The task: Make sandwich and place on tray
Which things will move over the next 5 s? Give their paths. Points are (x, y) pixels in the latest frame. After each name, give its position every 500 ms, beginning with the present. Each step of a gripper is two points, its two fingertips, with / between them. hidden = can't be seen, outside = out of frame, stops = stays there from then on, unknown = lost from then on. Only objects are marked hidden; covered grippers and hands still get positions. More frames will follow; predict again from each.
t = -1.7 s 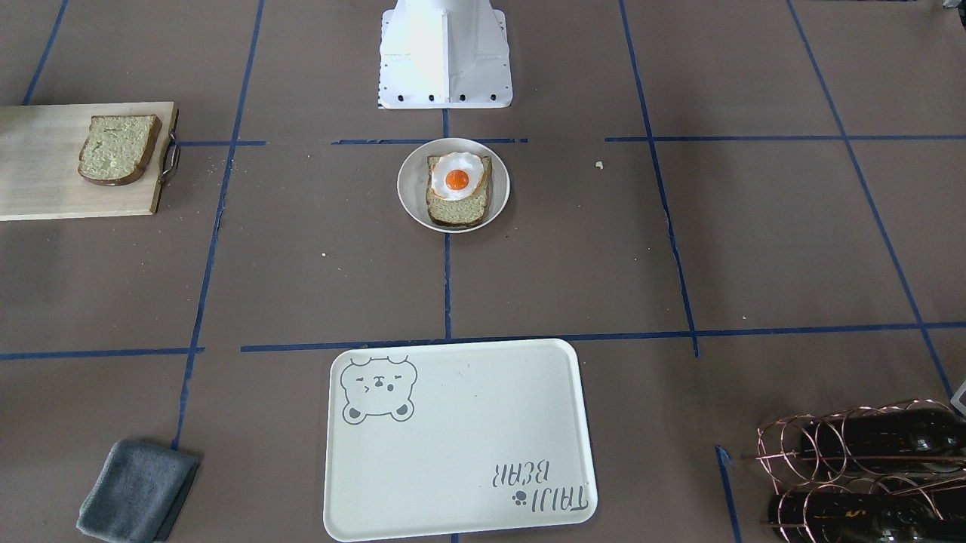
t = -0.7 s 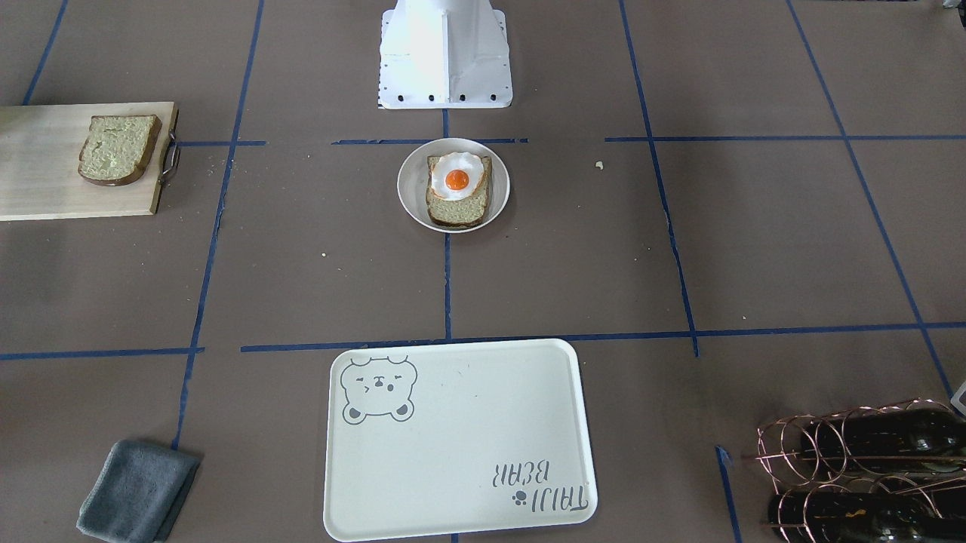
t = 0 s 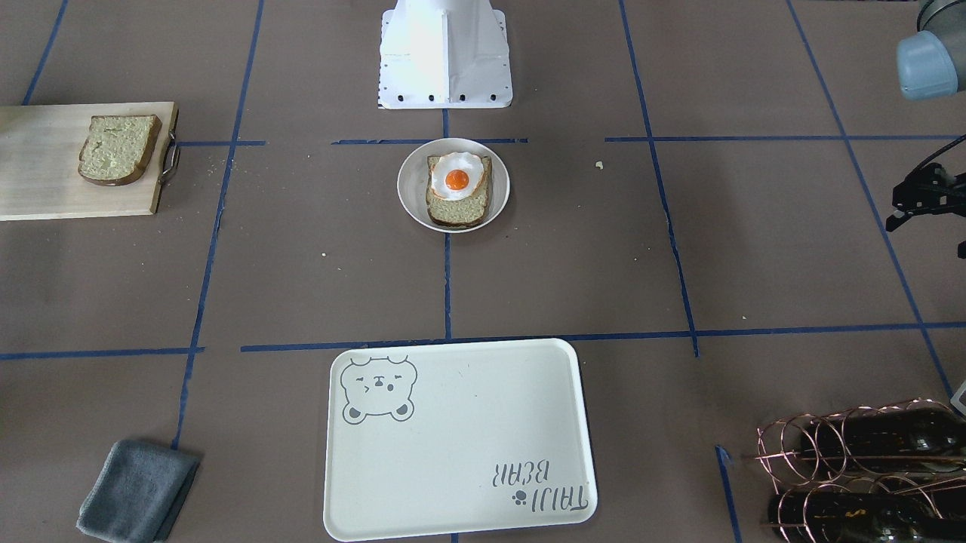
robot's left gripper: (958, 251)/(892, 227) (913, 261)/(847, 236) (840, 253)/(780, 235) (800, 238)/(743, 223) (790, 235)/(733, 219) stops
robot's right gripper: outside outside (49, 198)/(1, 206) (80, 175)/(34, 180) (97, 159)/(51, 165) (105, 152)/(61, 157) (106, 146)/(75, 151) (103, 145)/(84, 148) (96, 146)/(92, 147) (97, 143)/(95, 144) (96, 132)/(94, 133)

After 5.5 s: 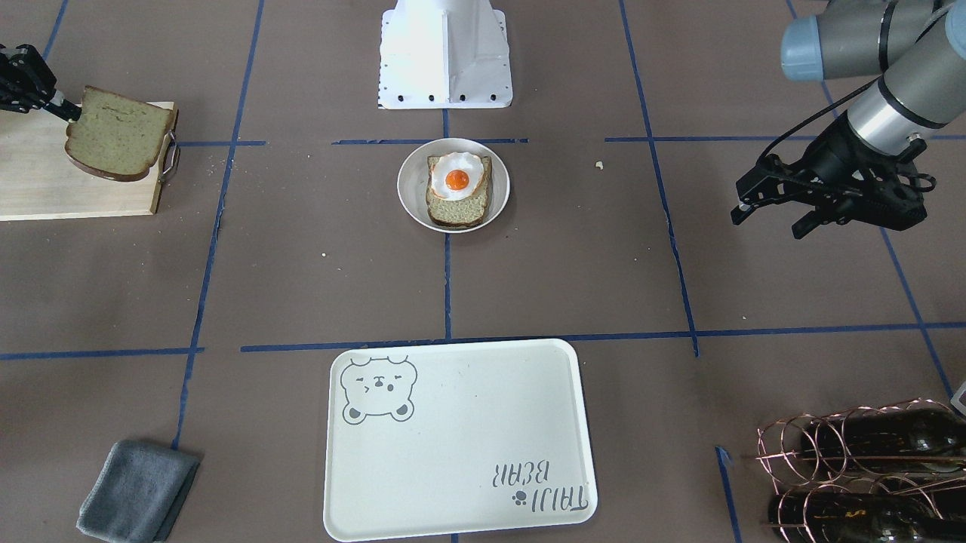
plain bread slice: (119, 134) (249, 138) (378, 141) (454, 152) (463, 167) (459, 178) (456, 187) stops
robot's left gripper: (792, 234)/(736, 220) (793, 235)/(737, 222) (794, 236)/(738, 223) (794, 235)/(738, 222) (794, 235)/(738, 222) (793, 236)/(737, 223) (782, 235)/(726, 222) (696, 224)/(643, 218) (611, 200)/(562, 198) (540, 187)/(509, 187) (517, 183)/(497, 182)
robot's right gripper: (81, 118)/(80, 119) (187, 134)/(186, 135) (371, 134)/(369, 135) (435, 136)/(434, 136) (440, 154)/(439, 154) (433, 169)/(431, 170) (426, 180)/(394, 187) (370, 189)/(317, 195) (284, 203)/(224, 211) (183, 212)/(119, 225) (118, 213)/(51, 228)

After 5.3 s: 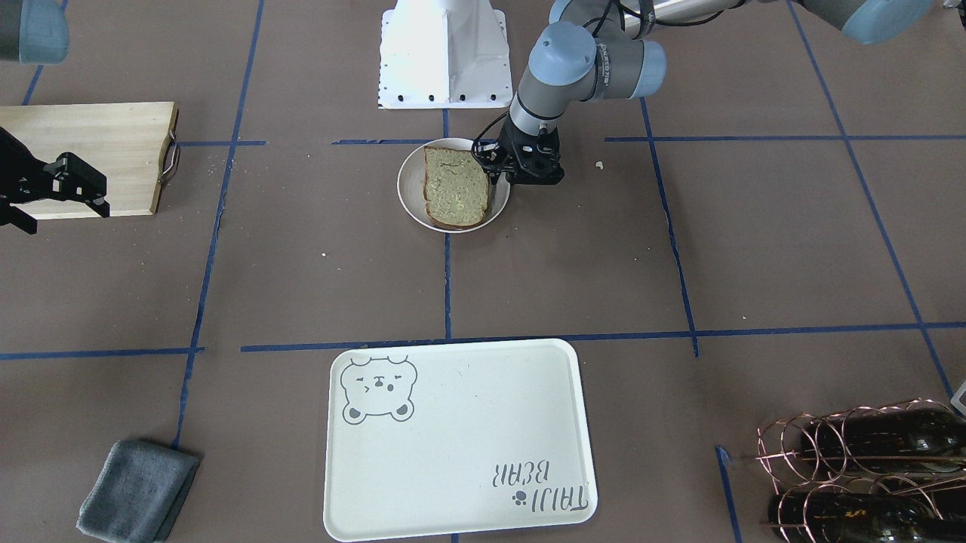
plain bread slice: (456, 187) (441, 186) (427, 185) (429, 226) (447, 312) (466, 388) (477, 435) (475, 443) stops
round white plate: (453, 184) (440, 182) (426, 180) (427, 221) (442, 305) (458, 382) (469, 430) stops
bread slice with fried egg: (457, 189) (444, 187) (431, 185) (432, 225) (447, 309) (463, 383) (472, 430) (471, 437) stops
robot's left gripper: (508, 182)/(491, 182) (502, 183)/(495, 183) (484, 176)/(481, 176) (470, 179)/(468, 179) (474, 253)/(472, 255) (494, 343)/(493, 345) (491, 371)/(490, 373) (512, 350)/(497, 373) (576, 302)/(545, 320) (663, 275)/(615, 281) (813, 266)/(749, 259)
robot's right gripper: (106, 213)/(39, 228) (101, 212)/(34, 227) (90, 212)/(22, 227) (57, 209)/outside outside outside outside outside outside outside outside

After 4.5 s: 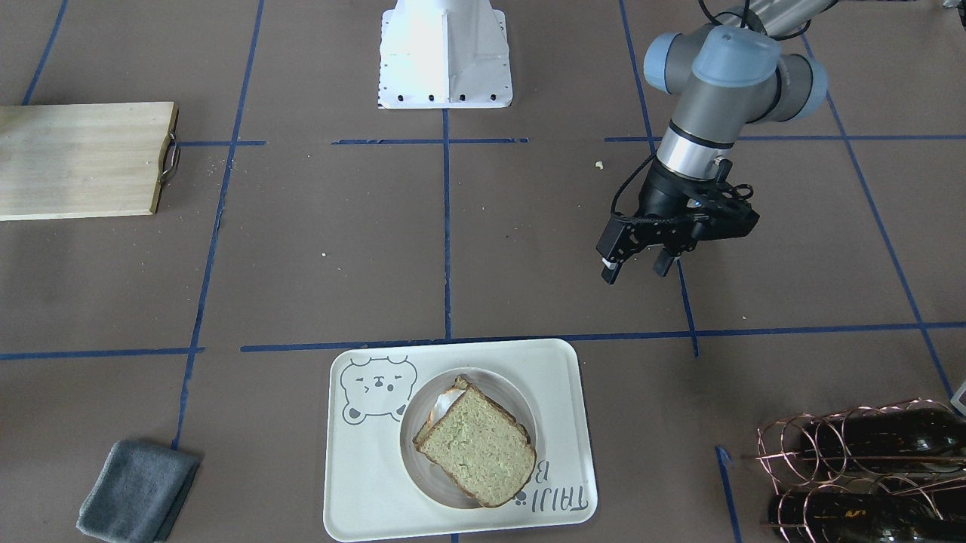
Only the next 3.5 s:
robot's left gripper: (658, 275)/(610, 281) (803, 267)/(740, 261) outside/(930, 231) outside outside outside outside outside

